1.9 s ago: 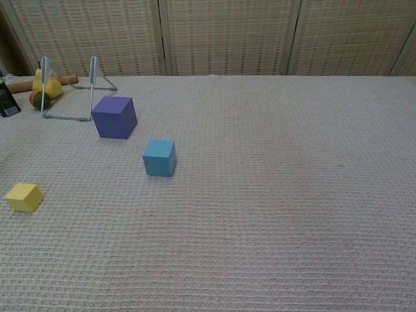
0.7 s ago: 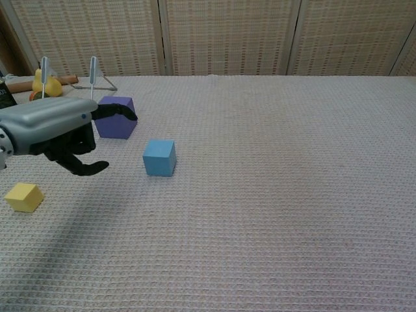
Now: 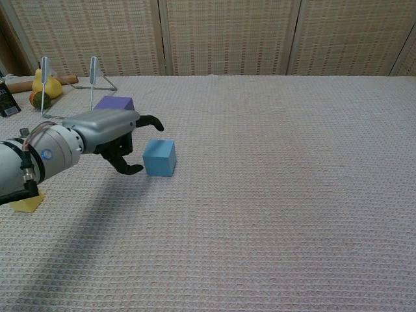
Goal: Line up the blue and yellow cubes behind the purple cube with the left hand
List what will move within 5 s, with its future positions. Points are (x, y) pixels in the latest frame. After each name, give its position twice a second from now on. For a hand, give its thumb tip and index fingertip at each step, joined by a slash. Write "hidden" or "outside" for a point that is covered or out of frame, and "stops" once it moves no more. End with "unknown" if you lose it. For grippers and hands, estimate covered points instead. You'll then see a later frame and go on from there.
blue cube: (160, 157) (159, 159) (138, 144) (108, 139) (103, 137) (103, 138) (103, 138) (104, 137) (105, 135) stops
left hand: (143, 167)/(163, 130) (152, 168)/(164, 142) (131, 152)/(142, 127) (101, 145)/(114, 123) (96, 144)/(110, 122) (96, 144)/(113, 122) (94, 142)/(107, 123) (80, 161)/(96, 151) (83, 151)/(109, 141) (84, 156)/(109, 137) (32, 189)/(58, 164)

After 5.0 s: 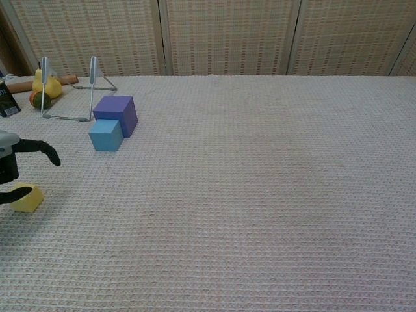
yellow cube: (25, 197) (25, 197) (24, 197) (39, 183) (87, 154) (101, 151) stops
left hand: (32, 189)/(58, 164) (23, 199)/(50, 174) (17, 205)/(39, 181) (31, 189)/(45, 171) (82, 159)/(93, 142) (96, 155)/(106, 140) (96, 156)/(106, 142) (94, 157)/(105, 142) (92, 156)/(105, 140) (82, 170)/(100, 151) (76, 177)/(98, 159)

